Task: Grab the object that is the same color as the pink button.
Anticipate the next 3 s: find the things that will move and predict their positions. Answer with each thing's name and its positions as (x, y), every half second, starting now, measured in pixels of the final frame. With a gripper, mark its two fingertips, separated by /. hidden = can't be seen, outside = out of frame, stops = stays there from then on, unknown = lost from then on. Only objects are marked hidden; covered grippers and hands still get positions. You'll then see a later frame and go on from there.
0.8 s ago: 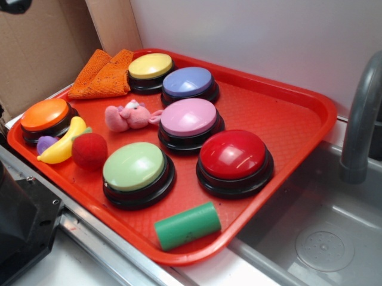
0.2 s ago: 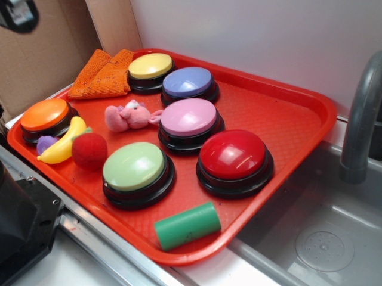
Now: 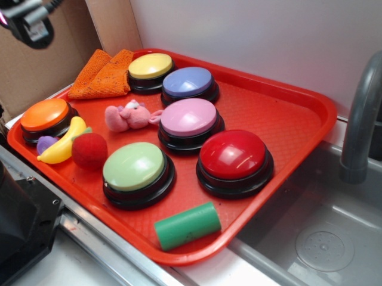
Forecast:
pink plush bunny: (130, 117) (130, 117) (130, 117) (130, 116) (128, 116) (125, 115) (125, 83)
robot's right gripper: (19, 29)/(44, 42) (73, 53)/(90, 74) (105, 77)/(121, 100) (118, 102)/(133, 126) (112, 114)/(129, 136) (108, 122)/(121, 135) (103, 95)/(119, 102)

